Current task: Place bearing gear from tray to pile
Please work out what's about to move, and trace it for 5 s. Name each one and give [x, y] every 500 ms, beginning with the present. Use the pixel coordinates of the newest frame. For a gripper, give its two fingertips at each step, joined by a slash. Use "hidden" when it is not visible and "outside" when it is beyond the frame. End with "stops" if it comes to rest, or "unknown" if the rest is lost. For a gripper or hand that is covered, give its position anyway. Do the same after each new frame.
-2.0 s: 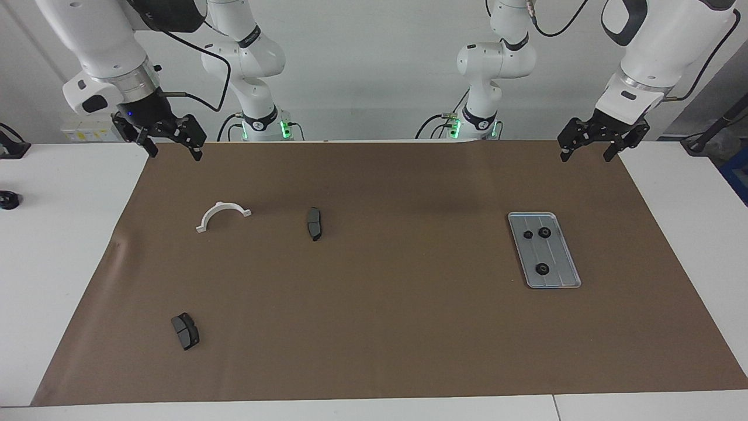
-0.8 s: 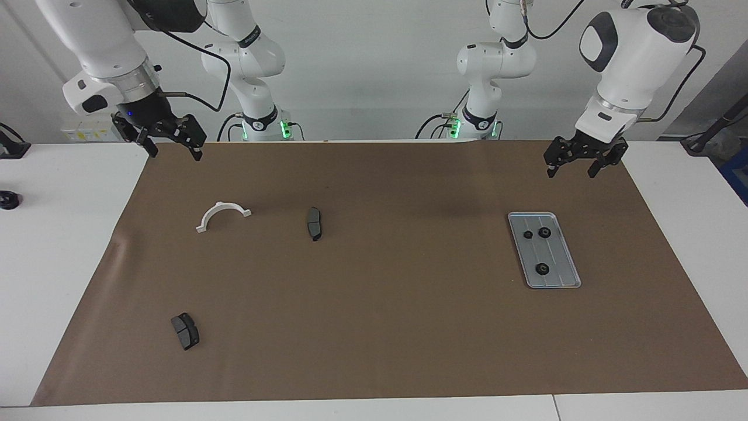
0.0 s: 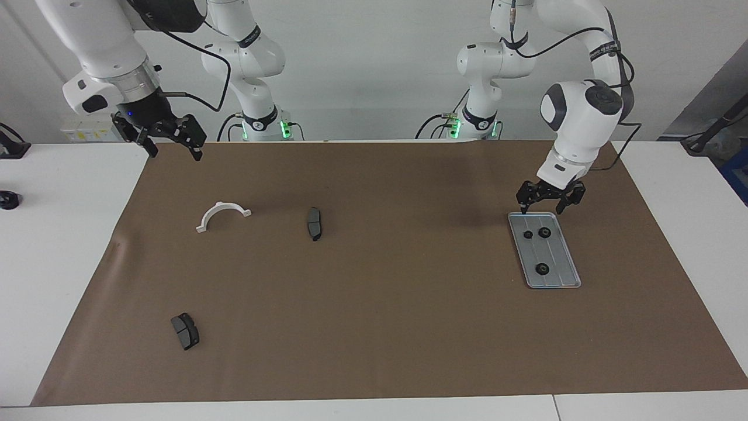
small black bearing gear: [528, 234] [528, 234] [528, 234] [528, 234] [528, 234] [528, 234] [528, 236] [519, 238] [443, 242] [411, 251] [402, 265]
robot's left gripper: [525, 212]/[557, 212] [523, 225]/[548, 225] [518, 234]/[541, 233] [522, 236]/[535, 235] [525, 235]/[538, 234] [523, 235]/[536, 235] [527, 238]/[535, 238] [498, 240]/[506, 240] [439, 243]/[447, 243] [397, 254]/[405, 254] [394, 266]/[403, 266]
robot's right gripper: [155, 154]/[197, 157] [155, 154]/[197, 157] [155, 154]/[197, 157] [155, 154]/[197, 157] [155, 154]/[197, 157] [155, 154]/[197, 157] [155, 154]/[197, 157] [155, 154]/[197, 157] [155, 154]/[197, 157] [155, 156]/[196, 159] [159, 176]/[201, 178]

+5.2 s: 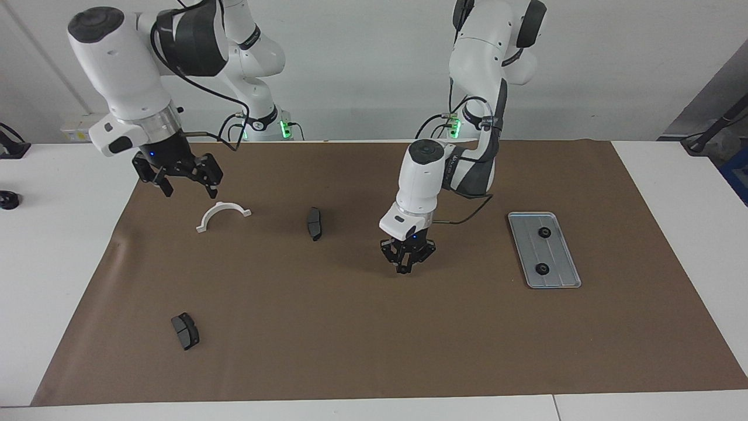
robot's left gripper: [398, 270]/[407, 270] [405, 278]/[413, 278] [402, 276]/[410, 276] [401, 274]/[423, 272] [446, 256]/[481, 255] [508, 240]/[542, 238] [544, 239]/[576, 235] [538, 237]/[568, 234] [537, 236]/[565, 232] [539, 236]/[556, 234] [541, 236]/[552, 235]
robot's right gripper: [170, 192]/[211, 194] [210, 238]/[249, 238] [236, 257]/[273, 257] [236, 256]/[273, 258] [282, 258]/[319, 260] [363, 278]/[398, 278] [391, 276]/[424, 272] [391, 281]/[416, 278] [396, 280]/[415, 278] stops

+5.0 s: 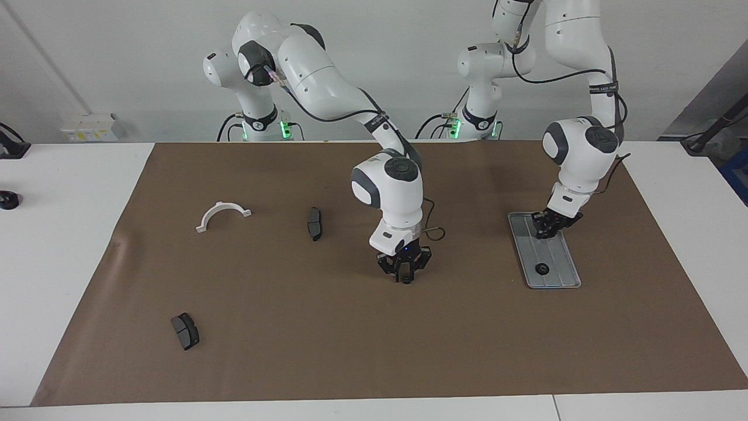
small black bearing gear: [407, 280] [400, 282] [319, 297] [242, 305] stops
large black bearing gear: [543, 233] [539, 242] [487, 266] [431, 285] [418, 290] [411, 292] stops
robot's left gripper: [541, 236]/[552, 235] [536, 245]/[549, 245] [482, 269]/[495, 269] [426, 286]/[438, 286] [410, 290]/[423, 290] [408, 286]/[438, 287] [465, 269]/[498, 269] [520, 266]/[554, 262] [531, 266]/[561, 263] [537, 271]/[559, 268] [539, 272]/[551, 270]
robot's right gripper: [397, 281]/[411, 279] [396, 282]/[404, 281] [312, 295]/[321, 295] [237, 303]/[246, 302] [235, 302]/[243, 301] [227, 295]/[259, 293] [292, 273]/[328, 271] [363, 288]/[398, 286] [387, 288]/[420, 283] [391, 293]/[421, 287] [399, 296]/[415, 292]

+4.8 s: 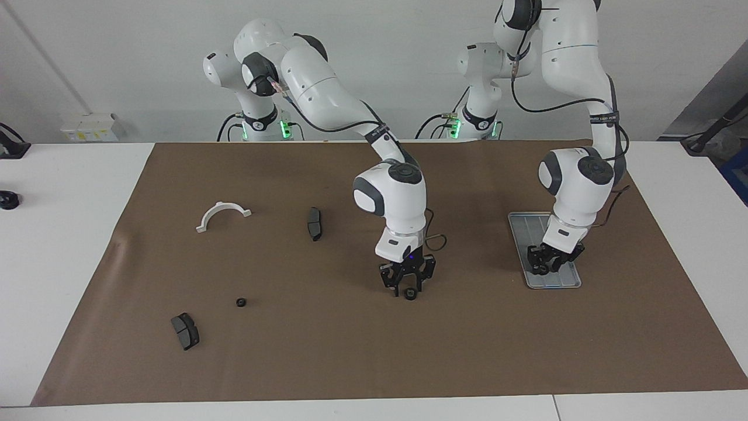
large black bearing gear: [410, 294] [408, 295] [396, 297] [281, 276] [213, 265] [214, 270] stops
large black bearing gear: [542, 269] [542, 270] [532, 273] [468, 289] [422, 295] [415, 302] stops
robot's left gripper: [537, 272]/[555, 269] [543, 272]/[554, 270] [506, 279]/[519, 279] [440, 292]/[453, 293] [417, 297]/[430, 299] [405, 296]/[436, 300] [458, 268]/[495, 268] [518, 225]/[555, 223] [566, 186]/[606, 186] [580, 159]/[622, 161] [575, 156]/[616, 157]
robot's right gripper: [397, 295]/[418, 290] [401, 296]/[412, 294] [366, 295]/[380, 294] [245, 266]/[259, 264] [206, 265]/[219, 263] [205, 269]/[218, 267] [197, 276]/[228, 270] [249, 265]/[288, 263] [349, 287]/[385, 281] [378, 295]/[412, 288] [395, 296]/[427, 288]

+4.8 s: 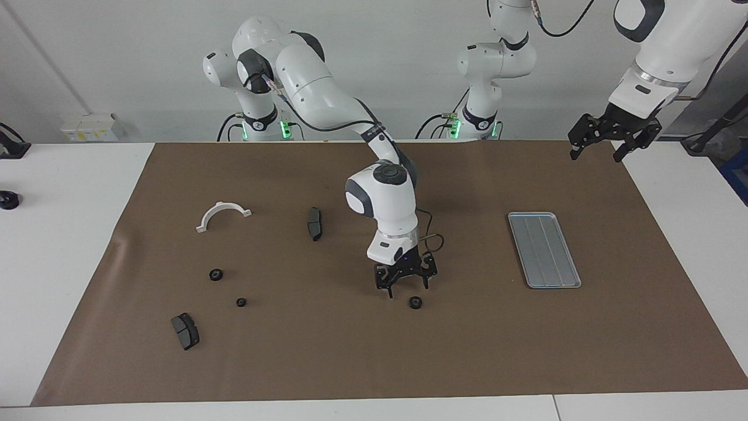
large black bearing gear: [415, 303] [415, 303] [415, 303] [415, 303] [413, 304] [385, 306] [317, 288] [266, 264] [253, 256] stops
robot's right gripper: [391, 296]/[424, 288] [395, 300]/[424, 292] [403, 302]/[424, 296] [403, 303]/[425, 297] [409, 304]/[420, 300] [390, 307]/[403, 305] [299, 289]/[313, 288] [253, 259]/[266, 258] [246, 256]/[258, 255] [241, 254]/[265, 252] [217, 244]/[254, 246]

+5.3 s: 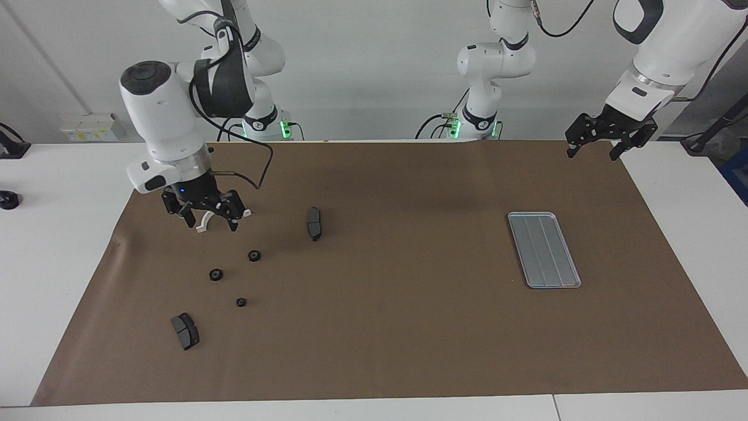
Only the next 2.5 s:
robot's right gripper: [193, 224]/[232, 228] [147, 169]/[188, 173] [152, 159]/[192, 163] [157, 160]/[197, 163] [166, 161]/[207, 163] [165, 161]/[207, 163]

